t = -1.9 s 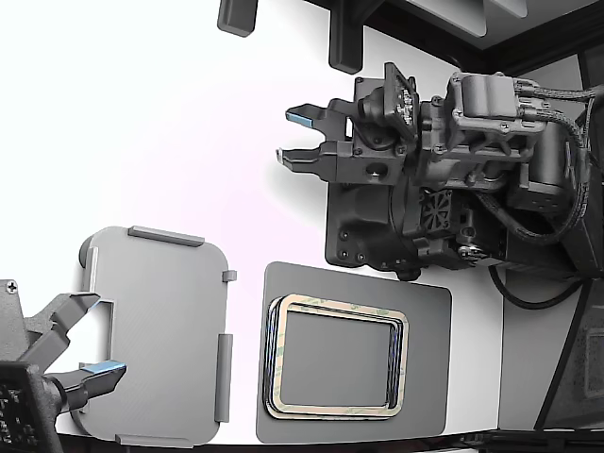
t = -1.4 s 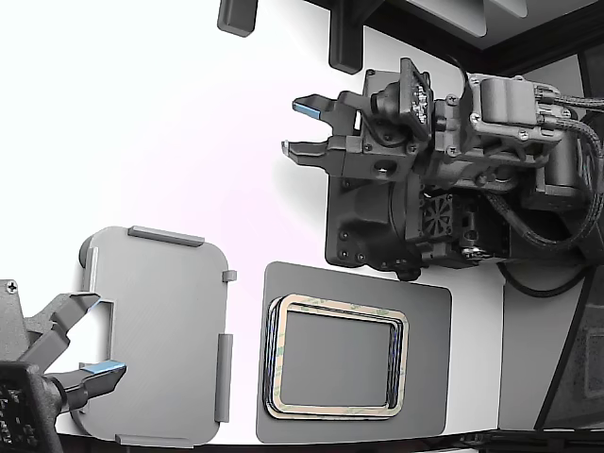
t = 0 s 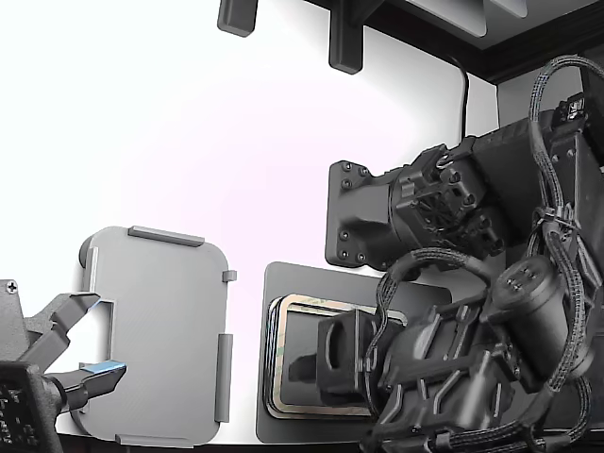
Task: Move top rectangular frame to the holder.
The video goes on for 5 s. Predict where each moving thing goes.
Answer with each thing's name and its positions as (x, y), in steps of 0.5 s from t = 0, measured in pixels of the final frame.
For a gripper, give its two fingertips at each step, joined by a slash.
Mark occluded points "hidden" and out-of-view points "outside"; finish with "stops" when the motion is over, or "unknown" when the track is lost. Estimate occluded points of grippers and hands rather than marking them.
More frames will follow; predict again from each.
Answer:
tan rectangular frame: (341, 359) (341, 359) (341, 359) (341, 359) (341, 359) (341, 359) (341, 358) (342, 358) (345, 359) (348, 361) (353, 369)
right gripper: (307, 363)/(289, 372) (296, 377)/(275, 384) (289, 371)/(267, 377) (289, 367)/(269, 373) (287, 364)/(269, 369) (285, 362)/(270, 366) (282, 361)/(272, 364) (280, 359)/(275, 361) (283, 356)/(279, 358) (287, 353)/(282, 355) (291, 353)/(286, 355)

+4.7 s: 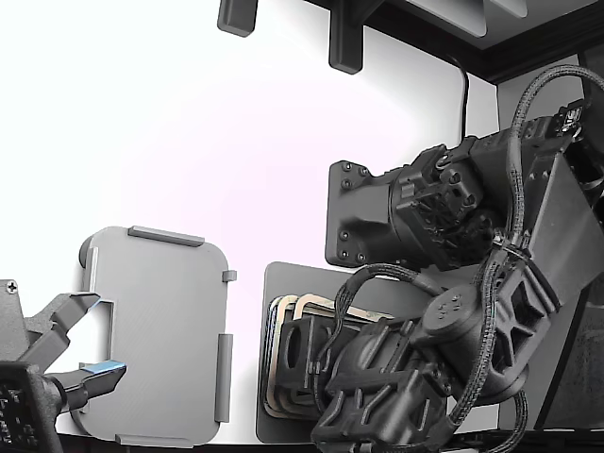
tan rectangular frame: (349, 361) (355, 375) (286, 377) (217, 380) (187, 366) (171, 353) (164, 344) (161, 337) stops
right gripper: (288, 352)/(283, 354) (293, 354)/(288, 356) (248, 322)/(245, 321) (203, 290)/(203, 286) (183, 270)/(183, 265) (172, 256)/(172, 252) (168, 249)/(168, 244) (167, 244)/(167, 239) stops

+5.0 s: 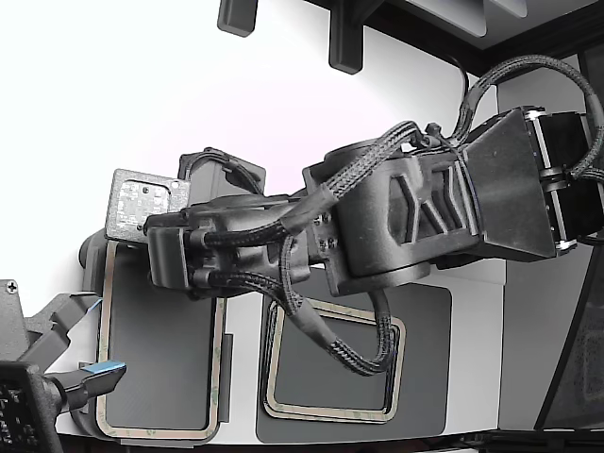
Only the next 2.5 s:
right gripper: (166, 247)/(167, 238) (163, 255)/(165, 235) (173, 246)/(176, 222) (197, 120)/(178, 166) (278, 104)/(264, 148) (288, 117)/(277, 158)

